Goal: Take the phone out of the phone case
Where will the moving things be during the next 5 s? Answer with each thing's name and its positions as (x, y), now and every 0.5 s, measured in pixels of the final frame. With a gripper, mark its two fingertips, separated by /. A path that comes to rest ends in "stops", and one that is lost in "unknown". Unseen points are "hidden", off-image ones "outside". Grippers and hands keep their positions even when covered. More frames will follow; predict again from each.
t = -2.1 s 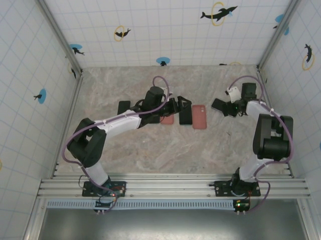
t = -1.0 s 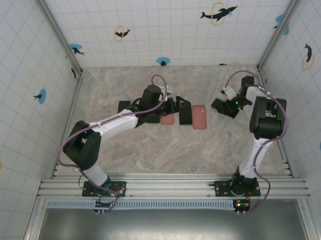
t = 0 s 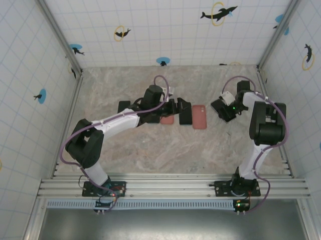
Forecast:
black smartphone: (223, 110) (223, 110) (221, 108) (219, 105) (210, 104) (202, 105) (198, 102) (193, 96) (191, 88) (189, 83) (191, 85)
clear phone case with white ring: (223, 110) (223, 110) (221, 108) (219, 105) (210, 104) (202, 105) (198, 102) (193, 97) (190, 89) (189, 84) (191, 85)
robot's left gripper: (179, 110)/(190, 106) (179, 110)/(190, 106) (179, 110)/(190, 106) (179, 109)/(190, 105) (190, 102)/(199, 98) (195, 98)/(199, 96) (197, 98)/(198, 97) (190, 92)/(191, 91) (184, 81)/(185, 80) (182, 76)/(182, 75) (186, 79)/(186, 78)
robot's right gripper: (219, 116)/(230, 109) (219, 115)/(229, 110) (220, 116)/(230, 111) (218, 111)/(229, 109) (204, 107)/(214, 105) (196, 110)/(206, 106) (195, 111)/(205, 107) (201, 110)/(212, 108) (196, 104)/(198, 104) (197, 99)/(197, 99) (193, 99)/(193, 99)

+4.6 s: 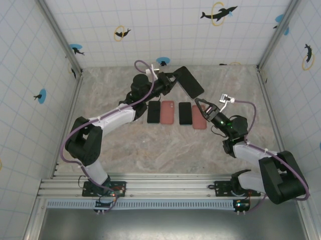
black smartphone: (189, 83) (192, 85) (191, 86) (189, 85) (188, 85) (187, 85) (185, 85) (180, 90) (174, 98) (171, 104) (171, 106)
clear phone case with white ring: (189, 83) (192, 86) (191, 86) (189, 85) (188, 85) (187, 85) (185, 85) (180, 90) (174, 98) (171, 104) (171, 106)
robot's left gripper: (181, 76)/(182, 74) (185, 79)/(186, 78) (183, 79)/(183, 78) (180, 78)/(180, 77) (180, 78)/(180, 77) (177, 78)/(177, 77) (177, 80)/(178, 78) (174, 80)/(175, 79) (171, 91)/(171, 92) (169, 96)/(168, 97) (168, 96)/(168, 97)
robot's right gripper: (196, 99)/(196, 99) (193, 99)/(193, 99) (193, 99)/(193, 99) (193, 101)/(193, 101) (192, 101)/(192, 101) (189, 102)/(190, 101) (192, 102)/(193, 102) (199, 105)/(203, 104) (185, 119)/(187, 112) (181, 125)/(180, 119) (179, 123)/(179, 120)

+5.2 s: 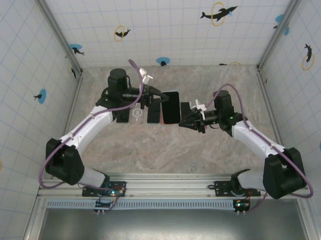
black smartphone: (171, 107) (168, 107) (168, 106) (169, 105) (170, 105) (170, 101) (168, 93) (167, 91) (170, 91) (175, 89) (181, 86)
clear phone case with white ring: (171, 107) (168, 107) (168, 106) (169, 105) (170, 105) (170, 101) (168, 93) (167, 91) (170, 91) (175, 89) (181, 87)
robot's left gripper: (168, 98)/(168, 99) (167, 98)/(167, 99) (167, 97)/(167, 98) (170, 99)/(170, 100) (170, 94)/(170, 95) (169, 89)/(169, 89) (161, 81)/(161, 80) (160, 81)/(160, 80) (161, 83)/(162, 80) (159, 87)/(160, 79) (173, 100)/(175, 93)
robot's right gripper: (179, 125)/(178, 122) (176, 124)/(176, 122) (176, 120)/(176, 118) (175, 117)/(176, 115) (174, 117)/(175, 113) (175, 111)/(177, 106) (176, 102)/(177, 101) (177, 98)/(177, 99) (178, 98)/(178, 99) (185, 95)/(185, 95) (191, 93)/(191, 94)

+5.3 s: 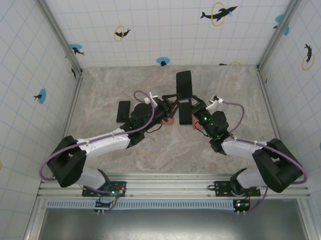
black smartphone: (184, 85) (183, 85) (183, 85) (182, 84) (182, 83) (183, 83) (187, 86) (200, 94) (211, 102) (219, 110) (219, 112)
clear phone case with white ring: (184, 86) (183, 86) (183, 86) (183, 85) (183, 85) (183, 85) (198, 86) (219, 93) (236, 100) (237, 107) (237, 110)
robot's left gripper: (179, 102)/(180, 95) (181, 100)/(182, 93) (182, 103)/(182, 97) (180, 101)/(180, 95) (183, 96)/(183, 92) (184, 93)/(184, 92) (187, 96)/(187, 95) (198, 102)/(199, 101) (214, 112)/(214, 111) (220, 118)/(221, 117) (221, 120)/(221, 118)
robot's right gripper: (189, 94)/(190, 95) (188, 95)/(188, 95) (188, 94)/(188, 95) (188, 94)/(188, 94) (187, 94)/(187, 94) (188, 93)/(188, 94) (201, 93)/(202, 94) (223, 93)/(224, 93) (238, 105)/(239, 106) (240, 111)/(241, 112) (239, 114)/(240, 115)

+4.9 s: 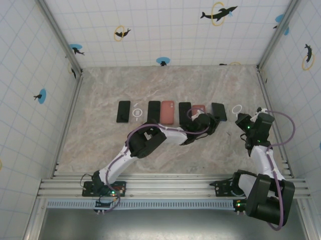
clear phone case with white ring: (237, 110) (236, 110) (237, 112) (235, 114) (233, 116) stops
robot's left gripper: (221, 119)/(221, 118) (219, 124)/(222, 118) (220, 127)/(224, 118) (219, 130)/(224, 118) (218, 129)/(223, 117) (217, 128)/(223, 116) (212, 116)/(220, 105) (182, 100)/(197, 96) (144, 101)/(160, 104) (108, 127)/(124, 127) (105, 132)/(121, 131)
robot's right gripper: (239, 114)/(240, 115) (239, 114)/(240, 115) (239, 114)/(240, 115) (238, 117)/(239, 118) (236, 118)/(237, 119) (235, 121)/(236, 122) (235, 117)/(240, 123) (230, 117)/(242, 123) (209, 110)/(224, 109) (223, 127)/(240, 129) (226, 123)/(244, 125)

